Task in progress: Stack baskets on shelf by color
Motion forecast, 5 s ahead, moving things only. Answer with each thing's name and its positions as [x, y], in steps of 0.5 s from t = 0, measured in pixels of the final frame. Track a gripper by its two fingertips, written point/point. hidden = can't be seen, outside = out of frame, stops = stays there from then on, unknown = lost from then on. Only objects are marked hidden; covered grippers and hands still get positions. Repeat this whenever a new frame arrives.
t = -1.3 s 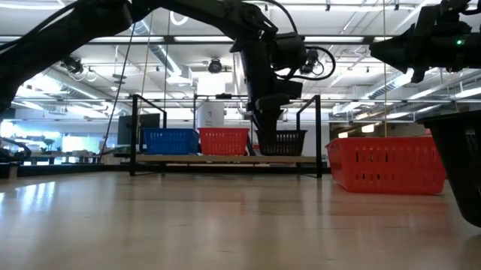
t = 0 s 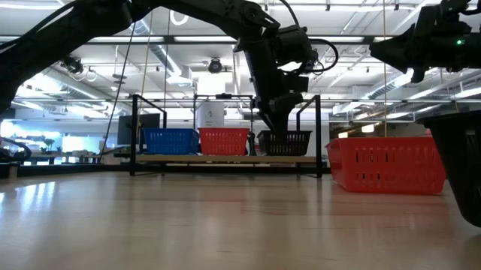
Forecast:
robot's left gripper: [281, 137]/[285, 139] [278, 129]/[282, 130] [283, 85]/[287, 85] [280, 62]/[285, 62] [235, 87]/[235, 91] [210, 61]/[210, 58] [221, 62]/[223, 58] [218, 51]/[221, 46] [217, 31]/[219, 27] [208, 21]/[209, 15] [191, 47]/[190, 43]
robot's right gripper: [370, 48]/[371, 53] [370, 47]/[371, 53] [369, 47]/[370, 52] [365, 55]/[363, 62] [359, 51]/[356, 59] [359, 45]/[356, 53] [348, 68]/[346, 74] [335, 75]/[334, 80] [370, 84]/[365, 92] [406, 102]/[394, 111] [411, 149]/[395, 150]

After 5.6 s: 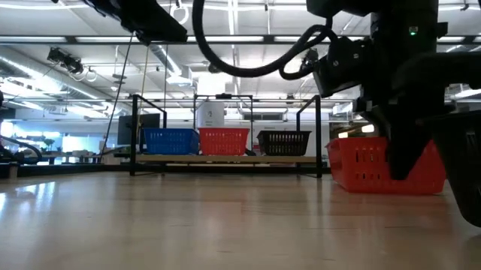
red plastic basket: [388, 165] [311, 116] [229, 66] [221, 79] [224, 90] [230, 103] [231, 109] [228, 119] [226, 133] [225, 139] [225, 139]
robot's left gripper: [188, 37]/[186, 32] [185, 26]/[184, 21] [177, 25]/[175, 19] [174, 23]/[172, 17] [173, 24]/[171, 19] [173, 25]/[171, 20] [173, 25]/[171, 20] [172, 26]/[171, 21] [172, 26]/[171, 21] [171, 29]/[169, 24] [171, 29]/[169, 24]
robot's right gripper: [402, 180]/[398, 178] [301, 100]/[301, 100] [227, 72]/[227, 72] [216, 79]/[216, 79] [221, 99]/[221, 99] [225, 104]/[225, 104] [227, 111]/[227, 111] [226, 110]/[227, 111] [225, 109]/[226, 110] [249, 108]/[250, 111] [335, 121]/[340, 121]

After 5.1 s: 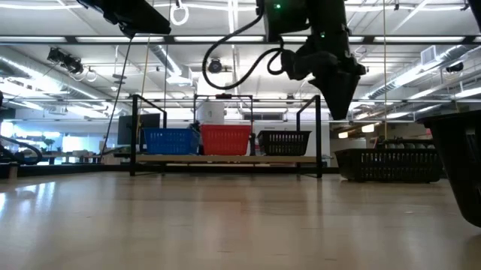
black plastic basket: [390, 165] [393, 160] [398, 160] [405, 164] [406, 165] [394, 165] [386, 165] [381, 165] [380, 165] [366, 165] [336, 142]
robot's right gripper: [338, 121]/[343, 120] [351, 148]/[356, 146] [355, 160]/[360, 158] [366, 143]/[370, 140] [379, 166]/[387, 160] [385, 164]/[390, 163] [342, 108]/[342, 108] [347, 112]/[350, 114] [355, 150]/[361, 152] [369, 178]/[370, 177] [334, 132]/[335, 132]

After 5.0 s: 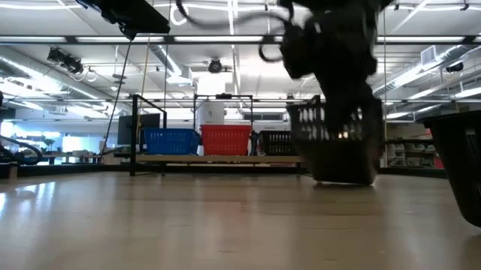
black plastic basket: [336, 142] [262, 56] [271, 79] [279, 101] [283, 111] [283, 112] [283, 113] [283, 121] [282, 136] [281, 141] [281, 141]
robot's right gripper: [334, 132]/[335, 132] [259, 48]/[259, 48] [272, 88]/[272, 88] [283, 108]/[283, 108] [283, 117]/[283, 117] [284, 118]/[284, 118] [283, 119]/[283, 119] [281, 118]/[281, 118] [281, 118]/[281, 118] [299, 110]/[300, 114] [420, 81]/[416, 88]

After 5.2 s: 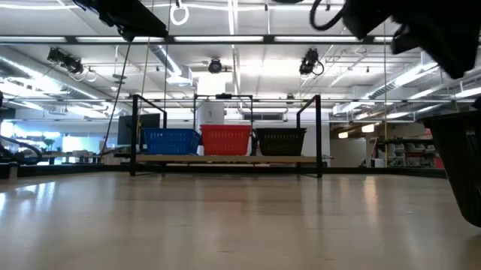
blue plastic basket: hidden hidden hidden hidden hidden hidden hidden [451, 64] [325, 63] [234, 56] [217, 58]
robot's left gripper: [167, 33]/[165, 28] [168, 33]/[165, 27] [167, 33]/[165, 27] [162, 25]/[159, 17] [159, 19]/[155, 11] [159, 20]/[155, 11] [159, 20]/[155, 11] [162, 13]/[159, 4] [163, 14]/[159, 5] [164, 15]/[161, 6] [168, 6]/outside
robot's right gripper: [472, 70]/[464, 77] outside outside outside outside outside outside outside [340, 63]/[340, 64] [227, 53]/[227, 53] [206, 52]/[206, 53]

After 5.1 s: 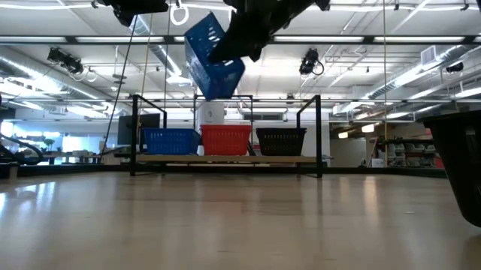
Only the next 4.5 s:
blue plastic basket: [213, 59] [209, 96] [205, 133] [201, 163] [201, 163] [206, 163] [204, 158] [190, 154] [176, 110] [167, 77]
robot's left gripper: [168, 6]/outside [169, 5]/outside [169, 2]/outside [164, 4]/outside [187, 78]/[175, 69] [191, 142]/[183, 140] [188, 149]/[181, 153] [195, 162]/[191, 166] [200, 91]/[200, 92] [170, 78]/[170, 78]
robot's right gripper: [211, 57]/[211, 58] [247, 135]/[247, 135] [217, 127]/[218, 133] [252, 115]/[254, 128] [341, 82]/[337, 95] [377, 11]/[371, 31] [374, 18]/[369, 34] [373, 17]/[367, 34] [349, 27]/[348, 36] [341, 27]/[340, 33]

